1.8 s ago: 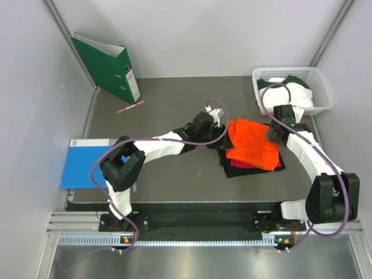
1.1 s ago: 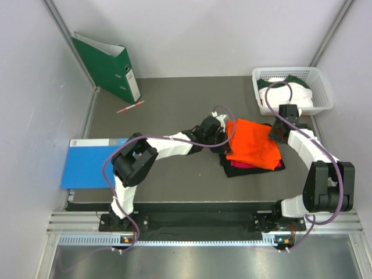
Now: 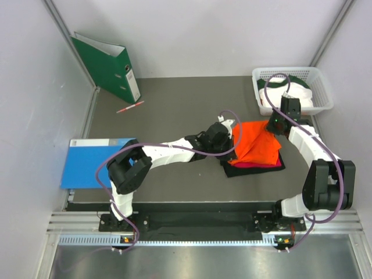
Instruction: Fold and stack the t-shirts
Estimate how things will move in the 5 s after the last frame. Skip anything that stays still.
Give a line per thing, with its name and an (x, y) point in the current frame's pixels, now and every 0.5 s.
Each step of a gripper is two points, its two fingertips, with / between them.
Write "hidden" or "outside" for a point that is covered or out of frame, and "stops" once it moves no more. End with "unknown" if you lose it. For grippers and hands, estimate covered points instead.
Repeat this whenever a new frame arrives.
robot's left gripper: (237, 158)/(237, 158) (228, 152)/(228, 152) (214, 149)/(229, 151) (220, 150)/(232, 152) (227, 158)/(231, 159) (231, 158)/(231, 158) (239, 158)/(239, 158) (208, 146)/(227, 150) (214, 131)/(230, 133) (229, 134)/(229, 134) (226, 136)/(226, 136)
robot's right gripper: (267, 128)/(268, 128) (264, 127)/(274, 131) (267, 116)/(281, 121) (241, 127)/(253, 130) (240, 123)/(252, 126) (238, 125)/(249, 128) (237, 127)/(248, 129) (238, 126)/(250, 129) (247, 128)/(259, 130) (252, 138)/(265, 142) (251, 136)/(264, 139)

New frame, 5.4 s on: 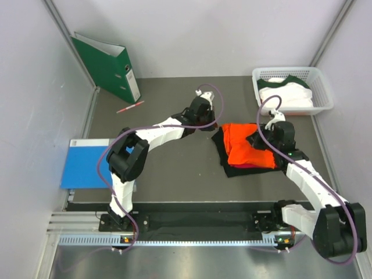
orange t-shirt: (249, 145) (248, 146) (248, 147) (249, 147) (249, 147) (249, 147) (249, 147) (248, 147) (248, 147) (252, 147) (262, 148)
folded black t-shirt: (249, 149) (249, 149) (249, 149) (249, 149) (249, 149) (249, 149) (249, 149) (249, 149) (249, 149) (253, 150) (262, 150)
robot's left gripper: (218, 127)/(218, 127) (212, 128)/(212, 128) (212, 128)/(212, 128) (222, 126)/(231, 126) (225, 127)/(233, 126) (229, 128)/(233, 127) (231, 126)/(231, 126) (224, 124)/(224, 124) (222, 127)/(223, 127) (191, 113)/(209, 111) (160, 117)/(178, 113)
robot's right gripper: (247, 137)/(247, 137) (229, 149)/(229, 149) (229, 158)/(229, 158) (230, 154)/(230, 154) (230, 154)/(230, 154) (230, 155)/(230, 155) (230, 157)/(230, 157) (230, 157)/(230, 157) (232, 154)/(232, 154) (219, 146)/(219, 146) (211, 153)/(211, 153)

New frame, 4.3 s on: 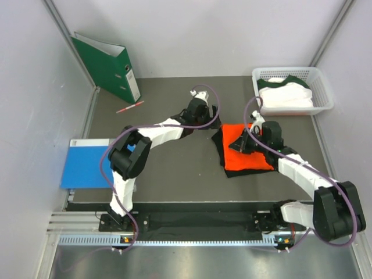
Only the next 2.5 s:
orange t-shirt: (248, 147) (257, 148) (267, 149) (277, 149) (287, 150) (297, 151)
folded black t-shirt: (249, 149) (258, 150) (267, 151) (276, 152) (284, 153) (293, 153)
robot's left gripper: (205, 124)/(220, 123) (164, 108)/(183, 104) (160, 120)/(178, 117) (161, 120)/(179, 117) (163, 121)/(181, 117) (163, 122)/(181, 119)
robot's right gripper: (229, 146)/(229, 146) (207, 151)/(207, 151) (219, 149)/(219, 149) (250, 150)/(250, 150) (271, 153)/(271, 153) (248, 136)/(268, 139)

